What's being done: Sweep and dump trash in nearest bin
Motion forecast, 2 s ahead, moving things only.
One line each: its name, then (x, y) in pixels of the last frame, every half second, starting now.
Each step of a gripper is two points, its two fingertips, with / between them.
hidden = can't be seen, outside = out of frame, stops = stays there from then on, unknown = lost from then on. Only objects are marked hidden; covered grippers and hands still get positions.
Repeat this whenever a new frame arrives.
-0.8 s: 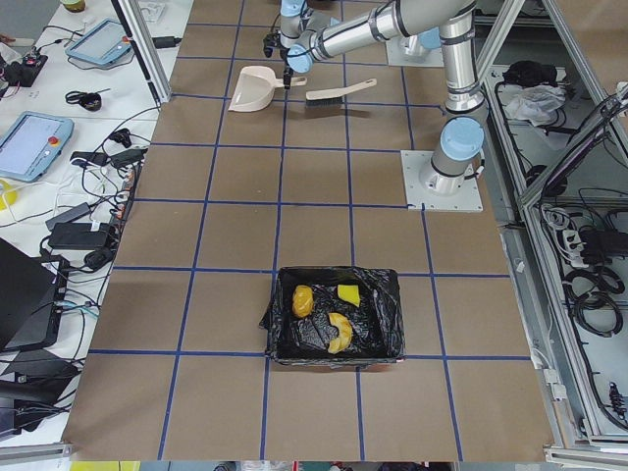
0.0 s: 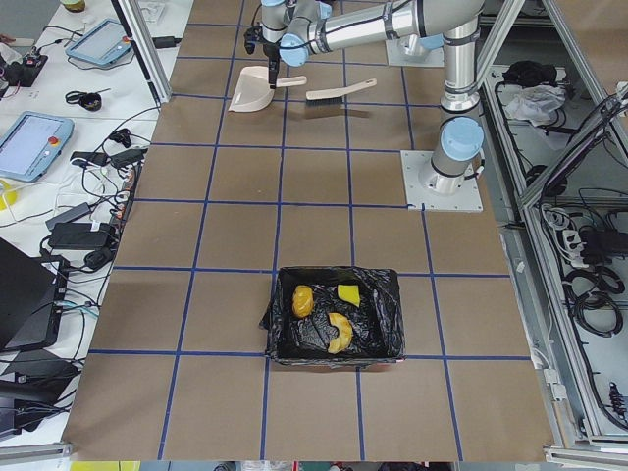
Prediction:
robot's left gripper: (273, 88)/(275, 70) (262, 96)/(266, 75) (278, 93)/(281, 72) (296, 91)/(296, 70) (298, 88)/(299, 69)

